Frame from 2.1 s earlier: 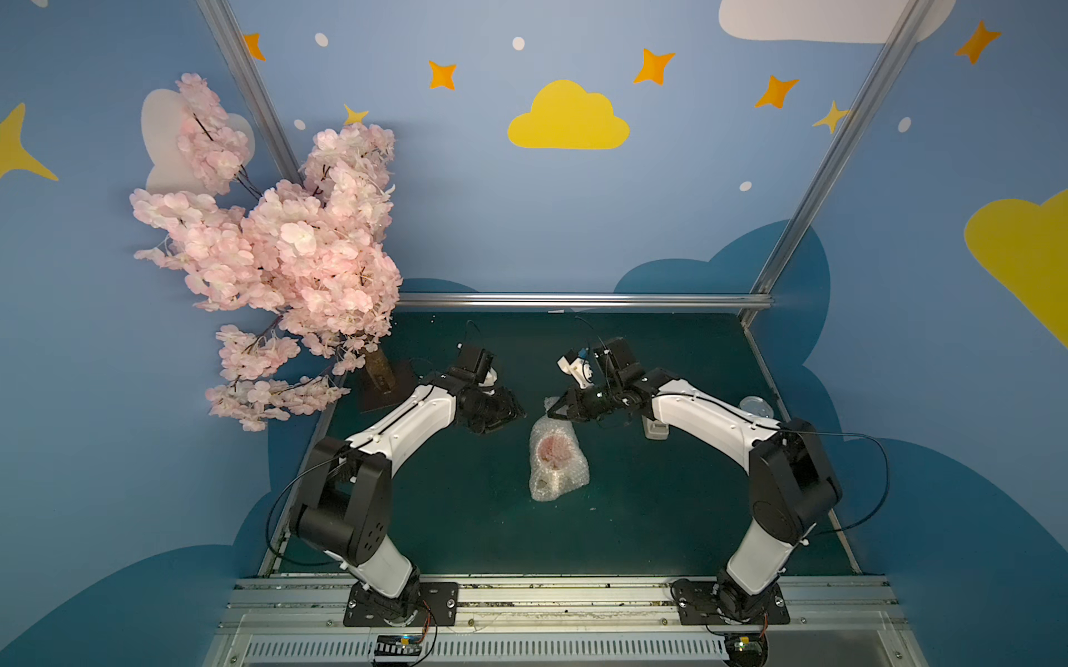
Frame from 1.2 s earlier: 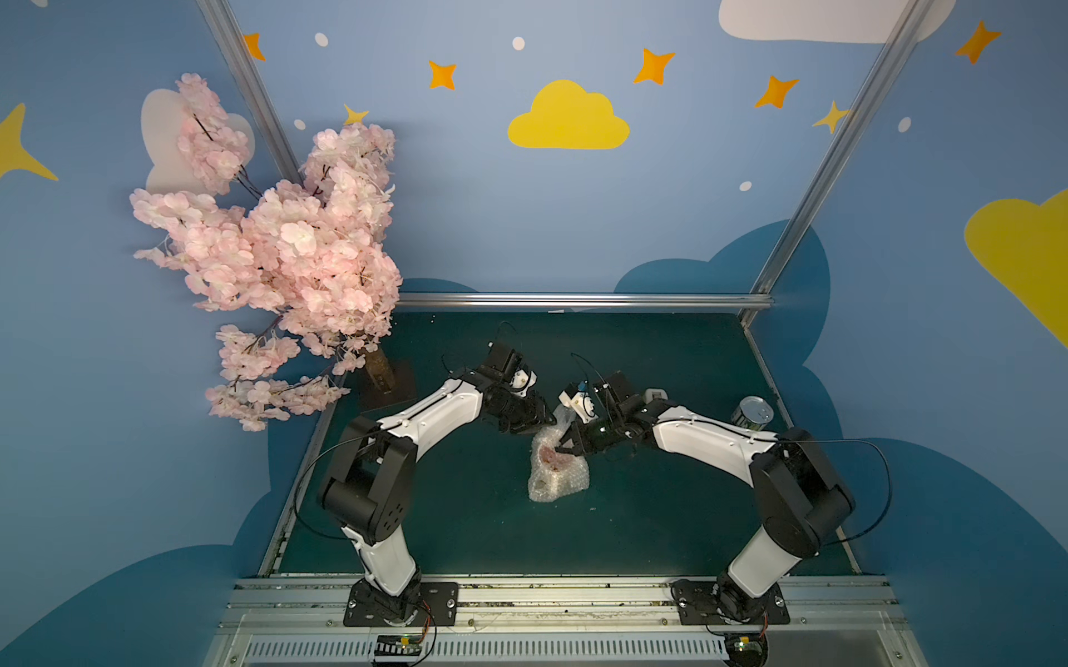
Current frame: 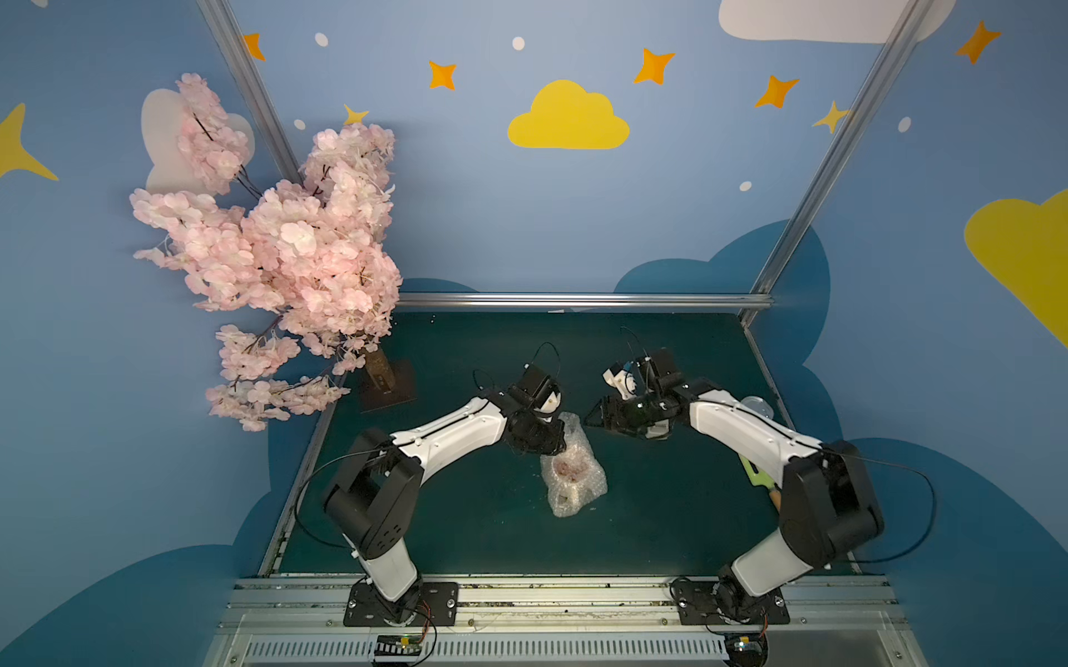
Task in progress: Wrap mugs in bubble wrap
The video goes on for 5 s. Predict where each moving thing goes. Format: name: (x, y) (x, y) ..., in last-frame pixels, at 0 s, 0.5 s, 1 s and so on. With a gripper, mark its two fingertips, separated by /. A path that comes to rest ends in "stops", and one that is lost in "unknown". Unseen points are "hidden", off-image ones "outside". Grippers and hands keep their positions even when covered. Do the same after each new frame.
robot's left gripper: (556, 448)/(565, 449) (558, 447)/(566, 448) (557, 446)/(565, 448) (562, 447)/(567, 449) (563, 448)/(568, 450) (561, 446)/(572, 450) (529, 446)/(555, 453) (524, 449)/(553, 452) (531, 448)/(558, 451) (537, 451)/(561, 454) (541, 454)/(560, 457)
robot's right gripper: (584, 423)/(600, 427) (563, 417)/(570, 423) (570, 420)/(570, 420) (573, 441)/(588, 440) (576, 461)/(595, 456) (578, 459)/(583, 457) (572, 460)/(575, 459) (582, 469)/(587, 468) (576, 474)/(596, 469) (575, 472)/(598, 464) (566, 459)/(587, 450)

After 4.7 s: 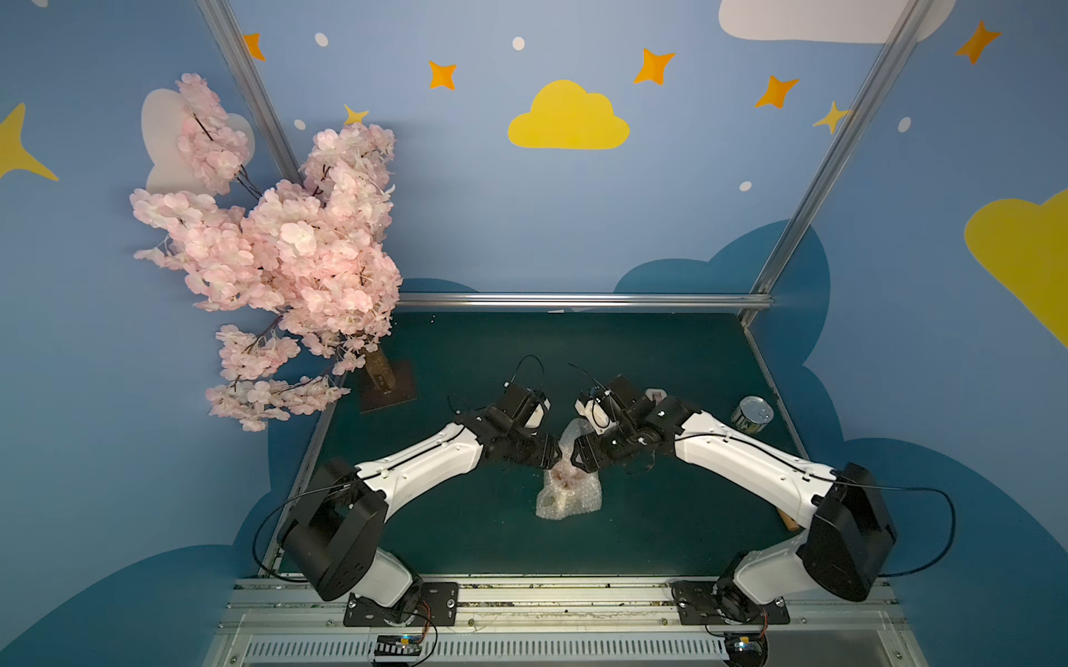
clear bubble wrap sheet: (571, 474) (571, 472) (554, 470) (549, 474) (548, 472) (553, 477) (556, 477) (561, 476) stops
robot's left gripper: (538, 451)/(561, 455) (541, 455)/(559, 458) (540, 457)/(559, 461) (513, 440)/(540, 442) (510, 474)/(536, 472) (518, 471)/(542, 469) (521, 469)/(544, 468) (521, 466)/(544, 466) stops
robot's right gripper: (574, 461)/(597, 452) (563, 461)/(583, 453) (563, 456)/(567, 454) (566, 461)/(570, 459) (562, 462)/(566, 461) (565, 477)/(582, 473) (581, 477)/(606, 471) (568, 467)/(590, 462) (595, 427)/(623, 420) (582, 417)/(596, 416) (588, 427)/(597, 422)

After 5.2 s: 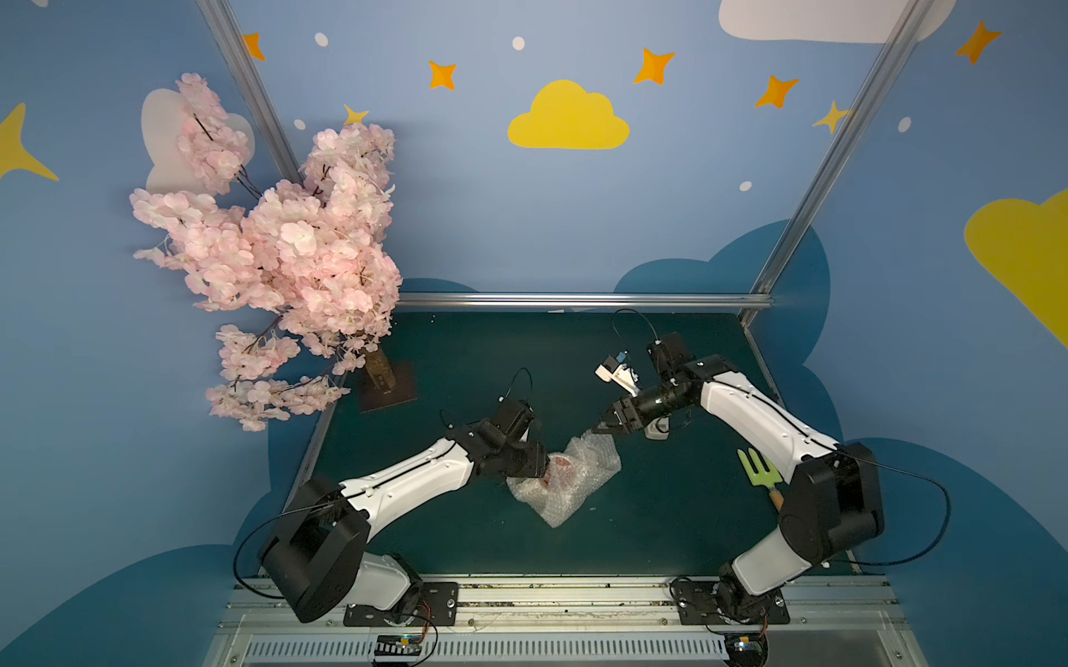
robot's left gripper: (527, 462)/(549, 462) (527, 462)/(549, 463) (528, 462)/(549, 463) (522, 459)/(546, 459) (499, 446)/(525, 445) (502, 465)/(524, 464) (506, 473)/(527, 473) (515, 479)/(536, 479) stops
robot's right gripper: (592, 430)/(600, 424) (592, 445)/(598, 438) (586, 453)/(586, 453) (564, 491)/(564, 491) (555, 484)/(555, 484) (551, 491)/(551, 491) (548, 485)/(563, 478) (552, 481)/(564, 476) (554, 481)/(554, 481) (551, 481)/(552, 480) (549, 473)/(555, 470)

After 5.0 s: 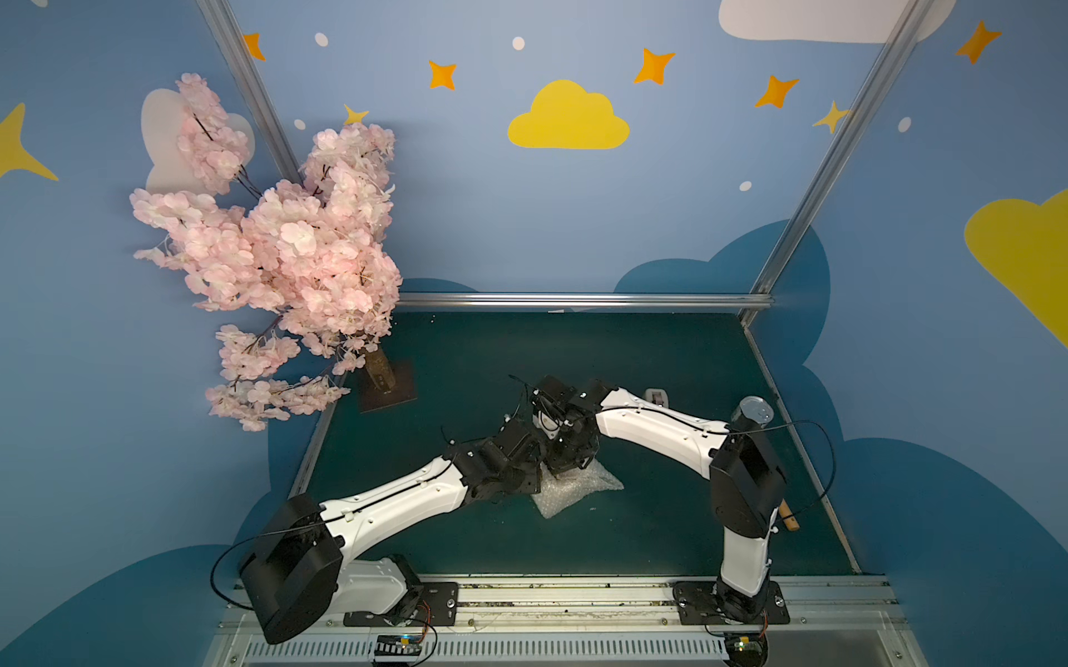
robot's left gripper: (520, 475)/(542, 475) (520, 474)/(542, 474) (522, 472)/(543, 472) (526, 470)/(547, 470) (522, 470)/(543, 469) (526, 459)/(546, 459) (540, 453)/(558, 454) (537, 451)/(556, 452) (533, 452)/(551, 453) (518, 430)/(548, 431) (510, 460)/(535, 453)
robot's right gripper: (549, 473)/(555, 470) (563, 448)/(577, 444) (575, 460)/(591, 455) (569, 471)/(575, 468) (562, 471)/(568, 469) (569, 468)/(573, 467) (576, 466)/(580, 466) (571, 466)/(588, 465) (564, 469)/(574, 468) (571, 466)/(575, 465) (581, 465)/(585, 465)

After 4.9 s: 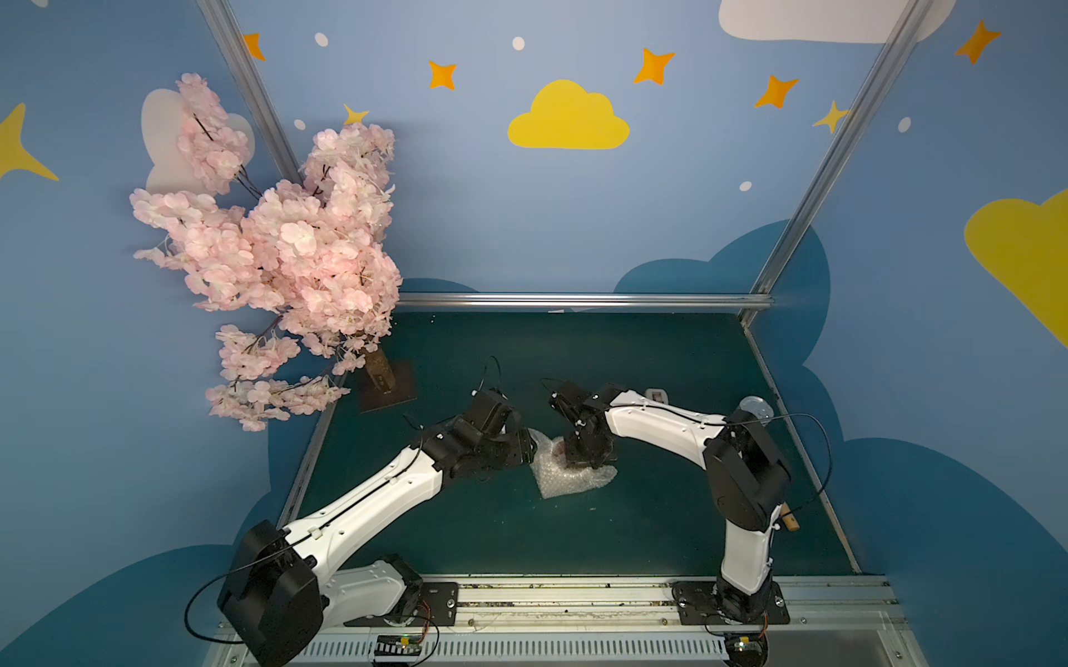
grey tape dispenser: (656, 414) (656, 414) (656, 414) (656, 414) (656, 414) (656, 414) (656, 414) (656, 414) (656, 414) (629, 411) (604, 409)
robot's left gripper: (508, 451)/(535, 446) (525, 467)/(547, 455) (542, 468)/(558, 459) (550, 461)/(559, 457) (547, 462)/(553, 459) (541, 461)/(555, 457) (530, 448)/(561, 441) (542, 413)/(576, 410) (556, 401)/(589, 400) (562, 390)/(594, 388) (579, 380)/(605, 378)
robot's right gripper: (581, 465)/(585, 465) (578, 464)/(582, 464) (576, 464)/(580, 464) (577, 462)/(582, 463) (564, 458)/(582, 460) (564, 450)/(588, 453) (577, 449)/(605, 452) (635, 423)/(669, 428) (647, 407)/(672, 409) (613, 402)/(632, 401) (601, 404)/(627, 402)

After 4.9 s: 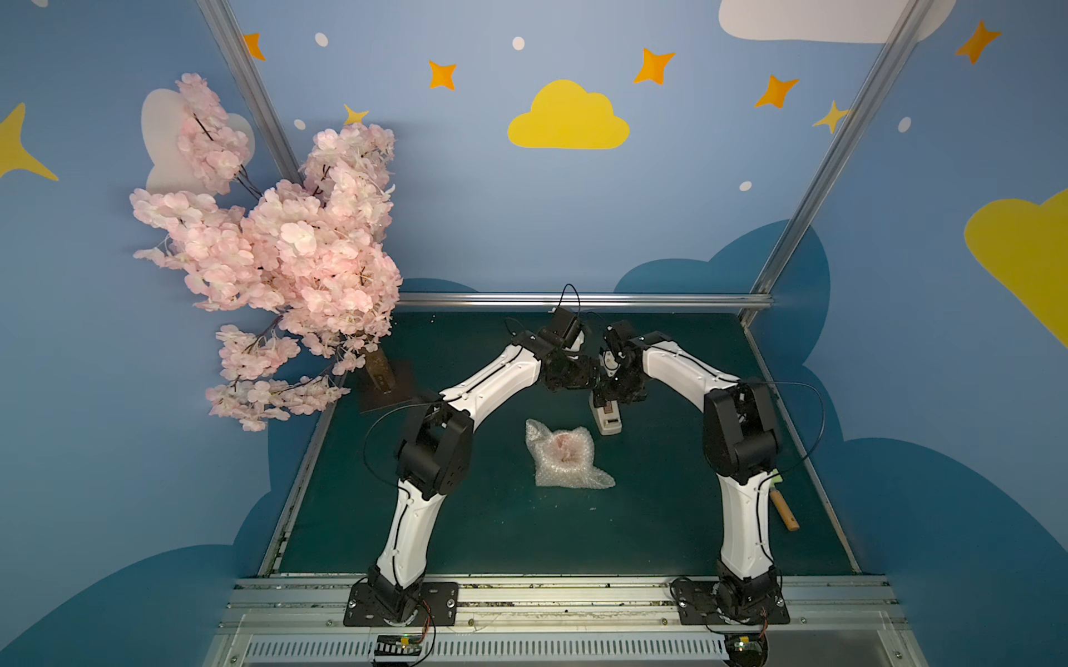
robot's left gripper: (570, 382)/(599, 380) (610, 383)/(626, 382) (585, 369)/(602, 366) (582, 378)/(595, 376) (583, 388)/(595, 387) (588, 391)/(599, 390) stops

